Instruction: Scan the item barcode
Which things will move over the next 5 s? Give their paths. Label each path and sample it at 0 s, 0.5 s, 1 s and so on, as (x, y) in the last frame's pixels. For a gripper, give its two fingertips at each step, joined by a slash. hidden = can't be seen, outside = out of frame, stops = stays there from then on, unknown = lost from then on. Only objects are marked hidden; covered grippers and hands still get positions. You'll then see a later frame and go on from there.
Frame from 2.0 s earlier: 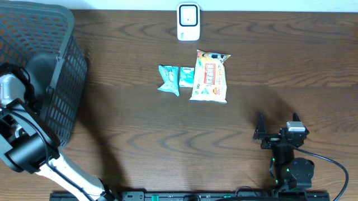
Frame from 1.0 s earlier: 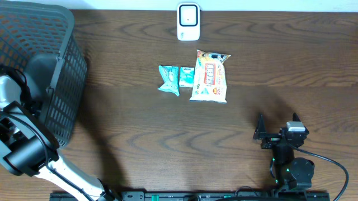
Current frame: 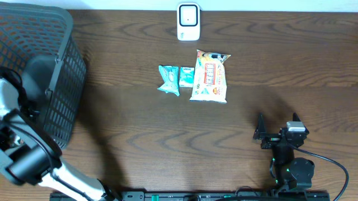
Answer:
orange tissue pack: hidden hidden hidden hidden hidden hidden hidden (34, 64) (134, 52) hidden hidden
robot's left gripper: (27, 130)/(27, 128) (23, 133)/(29, 109) (41, 144)/(45, 121) (42, 145)/(45, 122) (48, 149)/(50, 127) (49, 138)/(49, 136) (21, 105)/(21, 103) (32, 57)/(33, 56) (146, 54)/(147, 54) (165, 75)/(166, 75) (178, 79)/(180, 79)

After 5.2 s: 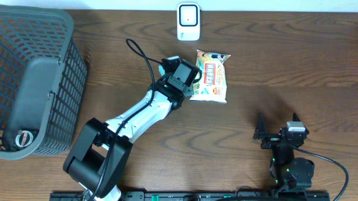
robot's left gripper: (175, 83)/(182, 82) (176, 79)/(186, 77) (74, 54)/(91, 43) outside (6, 146)/(11, 123) (16, 146)/(21, 124) (21, 148)/(27, 127) (23, 149)/(28, 133) (24, 147)/(28, 130) (25, 145)/(29, 131) (12, 125)/(14, 108)

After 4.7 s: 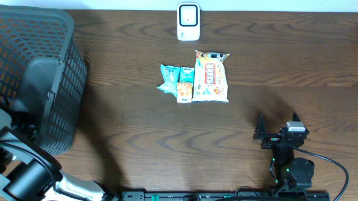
small dark green box with round label: hidden hidden (48, 35) (134, 40) hidden hidden hidden (144, 80) stops
robot's left gripper: (28, 141)/(32, 125) (3, 100)/(4, 82) (40, 39)/(48, 26) (135, 41)/(150, 37) (137, 66)/(152, 65) (136, 74)/(151, 73) (134, 74)/(152, 72) (116, 48)/(144, 43) (61, 92)/(99, 81) (51, 110)/(89, 97) (50, 110)/(89, 97)

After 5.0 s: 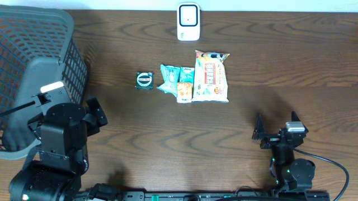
large cream snack bag: (210, 77) (210, 77) (210, 77) (210, 77) (210, 77) (210, 77) (210, 77) (210, 77) (209, 77) (212, 73) (251, 70)
robot's right gripper: (259, 113)/(290, 112) (269, 118)/(301, 106) (305, 166)/(349, 143) (289, 44)/(342, 22) (237, 25)/(261, 15) (226, 41)/(244, 40) (219, 54)/(237, 55) (212, 66)/(230, 69) (207, 68)/(220, 71) (206, 74)/(206, 74) (264, 49)/(264, 49)

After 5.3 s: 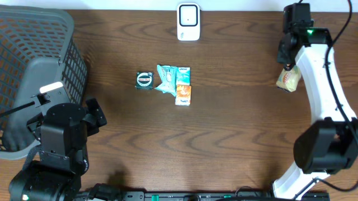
large cream snack bag: (291, 71) (272, 72) (255, 72) (252, 72) (252, 72) (250, 72) (241, 71) (234, 54) (215, 30) (205, 27) (198, 26)
robot's right gripper: (299, 57)/(299, 57) (265, 63)/(275, 62) (215, 60)/(236, 54) (255, 47)/(283, 48) (266, 67)/(283, 75) (254, 71)/(263, 75) (247, 75)/(247, 75) (246, 48)/(246, 48) (217, 24)/(217, 24) (208, 17)/(208, 17) (208, 23)/(208, 23)

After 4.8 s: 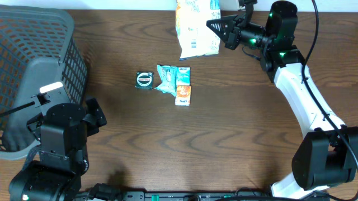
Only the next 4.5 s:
large cream snack bag: (198, 26) (198, 26) (199, 27) (241, 41) (272, 55) (259, 58) (234, 67) (227, 74) (227, 74) (211, 63)
robot's right gripper: (208, 22)/(208, 22) (208, 23)/(208, 23) (209, 25)/(209, 25) (248, 49)/(248, 49) (289, 54)/(289, 54) (263, 68)/(266, 66) (209, 64)/(222, 55) (233, 56)/(252, 53) (229, 66)/(242, 69) (215, 59)/(215, 59)

